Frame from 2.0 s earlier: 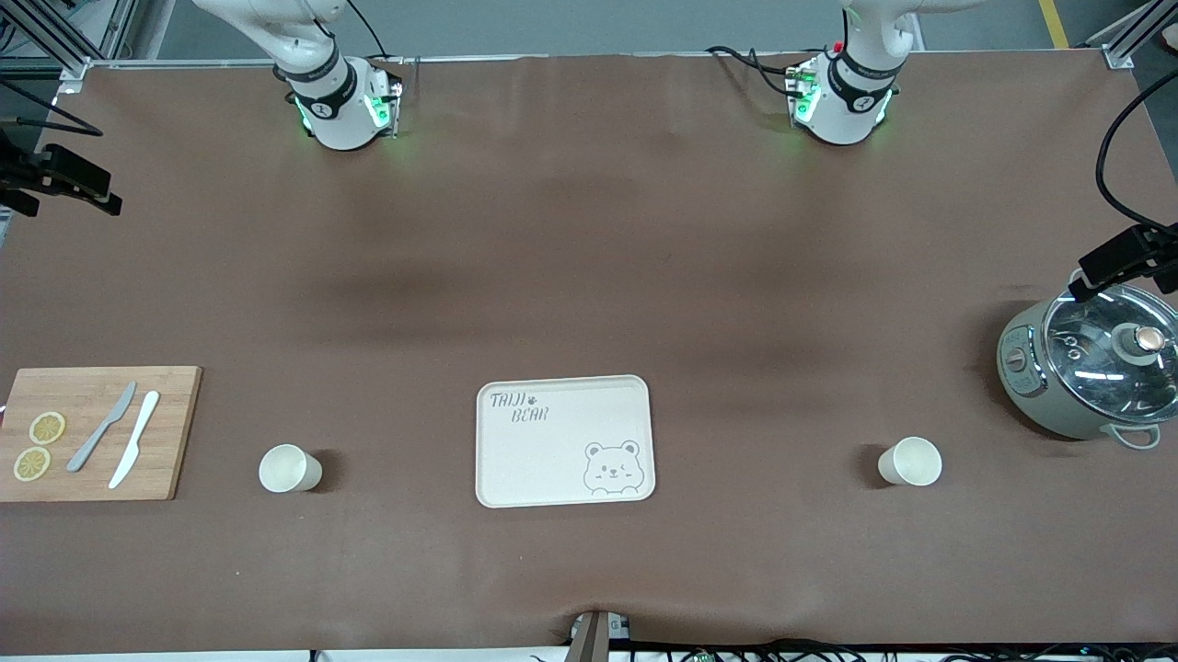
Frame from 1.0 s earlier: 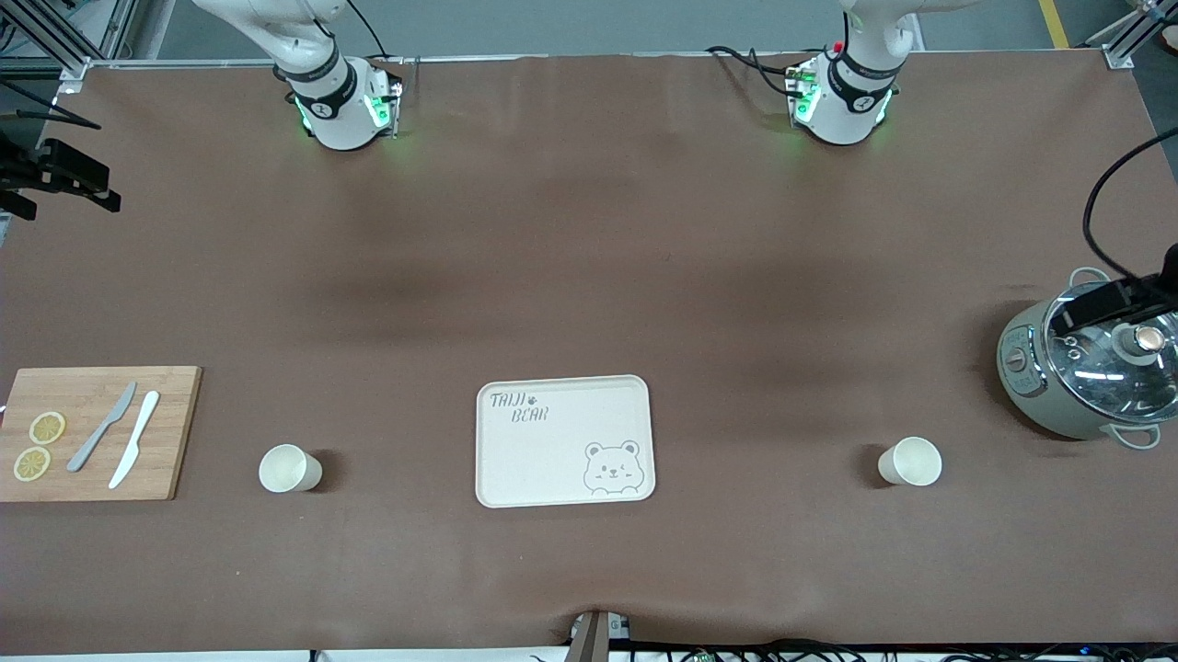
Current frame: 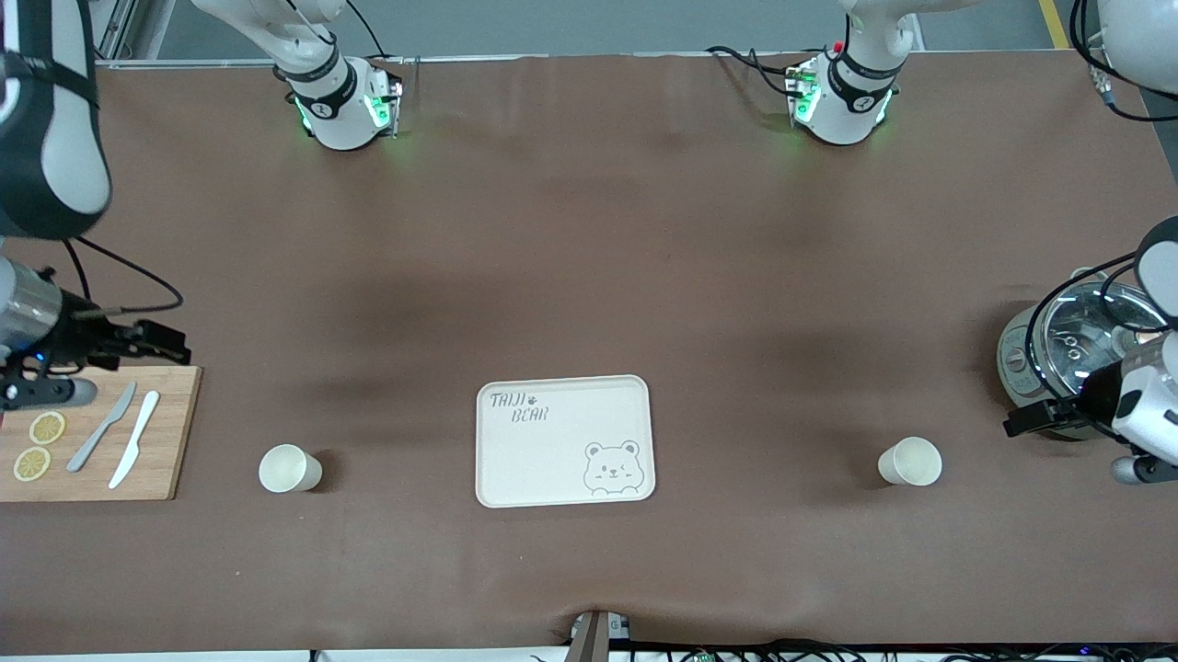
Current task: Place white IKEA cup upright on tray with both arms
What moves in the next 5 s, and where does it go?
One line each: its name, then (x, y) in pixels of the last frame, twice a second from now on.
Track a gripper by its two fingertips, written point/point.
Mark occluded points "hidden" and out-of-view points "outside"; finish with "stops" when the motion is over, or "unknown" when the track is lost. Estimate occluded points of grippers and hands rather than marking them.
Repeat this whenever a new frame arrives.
white cup: (909, 462) (909, 462) (909, 462) (909, 462) (909, 461) (907, 464) (894, 473) (836, 477) (753, 463) (681, 432) (637, 412)
robot's left gripper: (1010, 430)/(1071, 421) (963, 453)/(1019, 446) (933, 468)/(985, 462) (912, 461)/(960, 455) (917, 461)/(935, 459) (925, 463)/(927, 463) (911, 474)/(913, 473) (846, 472)/(847, 471) (760, 456)/(762, 454) (686, 424)/(687, 423) (645, 403)/(647, 402)
robot's right gripper: (120, 363)/(185, 357) (172, 421)/(230, 416) (207, 447)/(260, 443) (223, 464)/(275, 460) (238, 469)/(287, 466) (239, 473)/(288, 470) (253, 474)/(283, 472) (266, 473)/(275, 472) stops

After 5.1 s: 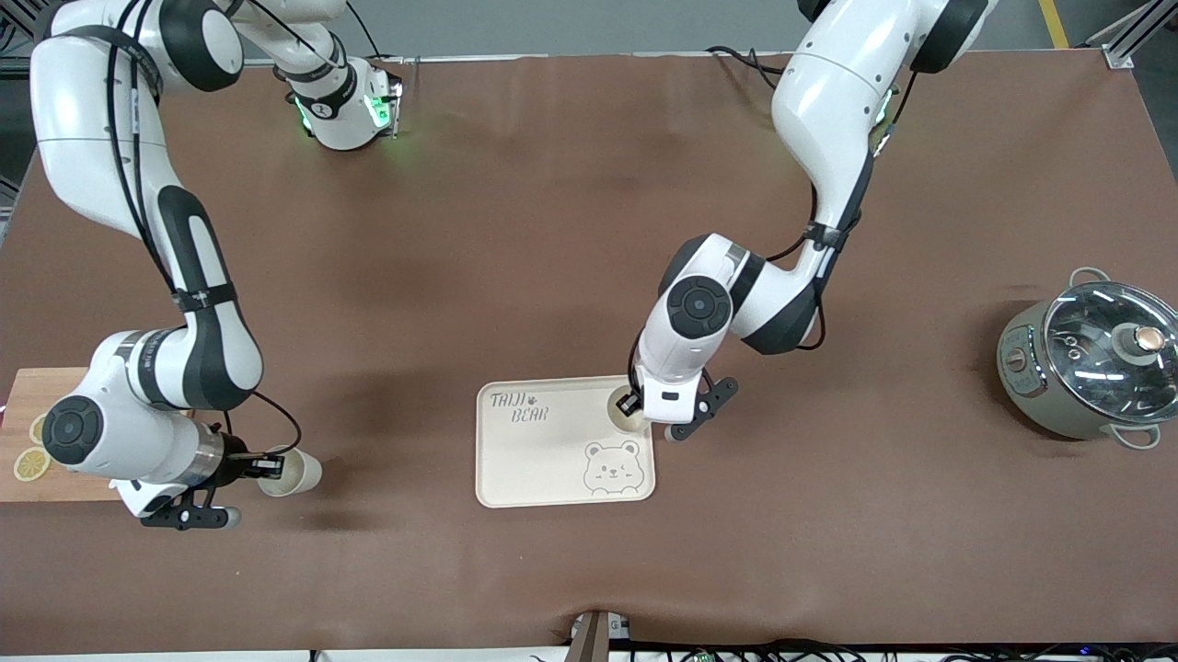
white cup: (289, 473) (337, 472) (402, 460) (448, 448) (473, 442) (488, 441) stops
robot's left gripper: (641, 400)/(643, 399) (626, 397)/(628, 396) (619, 408)/(637, 394) (624, 430)/(663, 397) (716, 429)/(762, 396) (795, 410)/(848, 384) (893, 378)/(955, 362) (973, 342)/(1041, 335) (1022, 314)/(1096, 309) (1037, 301)/(1114, 296) (1060, 293)/(1139, 287)
robot's right gripper: (276, 473)/(278, 473) (326, 470)/(328, 470) (383, 459)/(385, 460) (443, 440)/(445, 441) (466, 438)/(468, 439) (478, 437)/(480, 438) (480, 438)/(482, 439) (473, 435)/(488, 442) (451, 430)/(495, 450) (411, 411)/(461, 431) (342, 342)/(402, 362)

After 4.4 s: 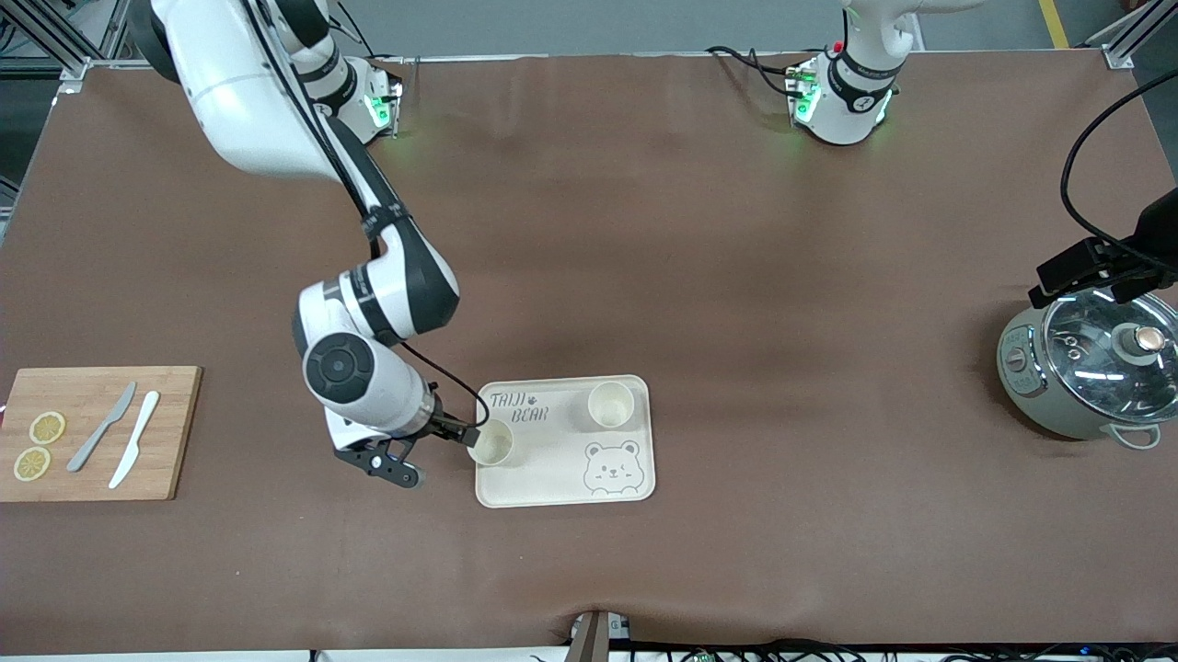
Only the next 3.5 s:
robot's left gripper: (1034, 303)/(1110, 298) (1059, 293)/(1138, 287) stops
robot's right gripper: (418, 416)/(467, 436) (359, 358)/(417, 378) (237, 277)/(304, 292) (76, 252)/(147, 254) (81, 285)/(148, 286) stops

